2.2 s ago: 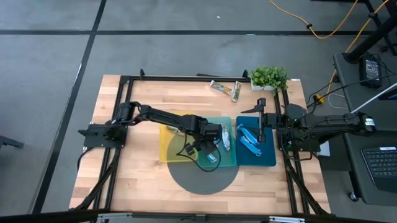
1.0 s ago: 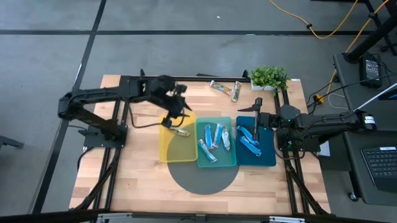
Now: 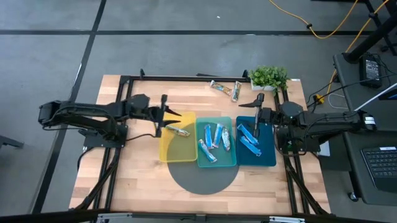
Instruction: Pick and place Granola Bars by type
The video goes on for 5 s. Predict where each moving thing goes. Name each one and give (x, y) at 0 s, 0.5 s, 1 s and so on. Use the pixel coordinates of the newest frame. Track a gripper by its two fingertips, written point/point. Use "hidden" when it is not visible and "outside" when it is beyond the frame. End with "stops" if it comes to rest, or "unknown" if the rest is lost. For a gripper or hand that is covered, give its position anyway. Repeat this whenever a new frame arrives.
orange granola bar: (221, 88) (221, 88) (221, 88) (221, 88) (221, 88) (221, 88) (221, 88) (222, 88) (221, 92) (220, 99) (220, 110)
robot's left gripper: (182, 116)/(181, 121) (176, 116)/(176, 120) (176, 123)/(175, 127) (175, 126)/(174, 131) stops
robot's right gripper: (237, 119)/(238, 106) (235, 96)/(240, 86) (224, 91)/(227, 81) (223, 92)/(226, 81) (224, 91)/(228, 81) (223, 96)/(227, 86) (223, 95)/(225, 89) (223, 93)/(224, 91) (223, 92)/(224, 90) (219, 98)/(219, 96) (226, 116)/(226, 114)

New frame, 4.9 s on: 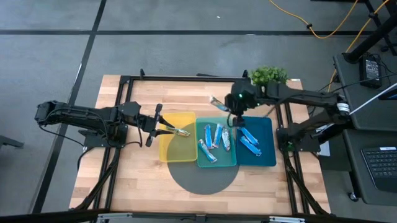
orange granola bar: (220, 105) (217, 120) (210, 125) (203, 130) (199, 133) (198, 134) (197, 133) (196, 133) (189, 132) (182, 130) (177, 130)
robot's left gripper: (175, 128)/(174, 133) (175, 128)/(174, 132) (179, 131)/(177, 135) (186, 128)/(184, 134) (186, 122)/(184, 135) (193, 124)/(191, 137) (198, 128)/(195, 139) (198, 131)/(197, 133) (198, 129)/(198, 131) (193, 127)/(192, 128) (182, 131)/(181, 133)
robot's right gripper: (226, 111)/(226, 109) (222, 128)/(222, 126) (216, 130)/(216, 127) (208, 135)/(207, 132) (203, 139)/(202, 136) (201, 138)/(200, 135) (201, 137)/(200, 135) (201, 136)/(200, 134) (204, 130)/(202, 119) (223, 126)/(222, 114) (229, 121)/(230, 110)

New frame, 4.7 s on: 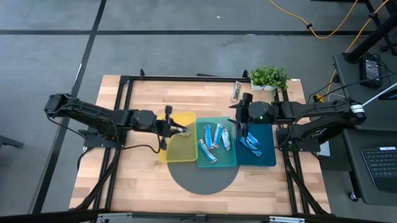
orange granola bar: (179, 129) (176, 131) (173, 133) (175, 136) (176, 140) (175, 143) stops
robot's left gripper: (187, 128)/(186, 130) (180, 135)/(180, 137) (180, 134)/(180, 135) (180, 134)/(180, 136) (182, 134)/(181, 141) (183, 119)/(184, 127) (186, 107)/(188, 114) (184, 97)/(187, 105) stops
robot's right gripper: (228, 120)/(229, 108) (228, 121)/(230, 110) (228, 121)/(230, 110) (228, 121)/(230, 109) (228, 121)/(230, 109) (228, 114)/(231, 103) (232, 88)/(239, 80) (229, 87)/(236, 81) (230, 90)/(240, 85) (231, 94)/(241, 90) (231, 96)/(238, 93)

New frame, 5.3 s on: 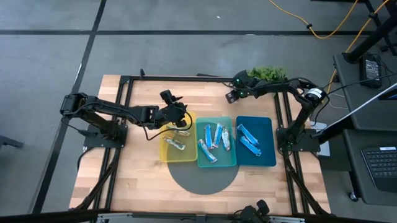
orange granola bar: (236, 91) (236, 91) hidden (226, 87) (221, 94) (218, 105) (218, 110) (218, 116) (214, 120) (212, 119) (209, 120)
robot's left gripper: (183, 97)/(187, 105) (183, 97)/(187, 105) (185, 99)/(188, 107) (185, 99)/(188, 107) (185, 99)/(188, 107) (185, 99)/(188, 107) (185, 99)/(188, 107) (185, 99)/(188, 107) (188, 101)/(191, 109) (203, 112)/(203, 121) (203, 110)/(203, 123)
robot's right gripper: (232, 96)/(235, 94) (231, 94)/(233, 93) (229, 91)/(231, 90) (225, 90)/(226, 89) (220, 99)/(220, 96) (220, 108)/(221, 106) (222, 114)/(222, 112) (221, 118)/(221, 115) (217, 123)/(216, 121) (213, 121)/(213, 118) (210, 124)/(210, 121)

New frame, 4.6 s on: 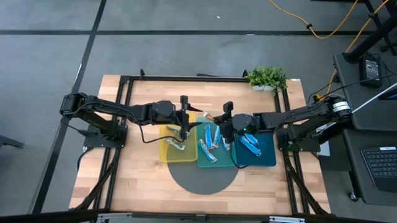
orange granola bar: (212, 119) (209, 120) (207, 121) (207, 120) (203, 117) (195, 113) (185, 123) (183, 129) (181, 135) stops
robot's left gripper: (203, 112)/(203, 122) (204, 110)/(203, 123) (204, 110)/(204, 124) (204, 115)/(204, 120) (204, 116)/(204, 118) (196, 110)/(196, 111) (189, 122)/(189, 123) (188, 134)/(188, 135) (185, 134)/(185, 136) (182, 136)/(181, 137) (180, 132)/(179, 138)
robot's right gripper: (213, 121)/(213, 118) (209, 124)/(209, 122) (208, 124)/(208, 121) (207, 122)/(207, 119) (208, 120)/(208, 115) (219, 112)/(221, 101) (223, 114)/(225, 103) (223, 116)/(224, 104) stops

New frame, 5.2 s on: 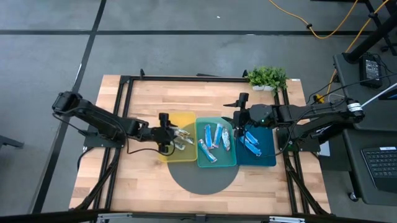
robot's left gripper: (178, 127)/(178, 136) (171, 121)/(172, 131) (154, 105)/(154, 110) (147, 110)/(147, 111) (155, 120)/(155, 120) (157, 120)/(158, 120) (158, 124)/(158, 124) stops
robot's right gripper: (222, 117)/(224, 106) (222, 117)/(224, 106) (222, 117)/(223, 105) (222, 117)/(224, 106) (223, 119)/(225, 108) (223, 121)/(224, 110) (220, 122)/(221, 110) (236, 116)/(239, 105) (255, 127)/(256, 115) (251, 135)/(250, 123) (250, 134)/(249, 127)

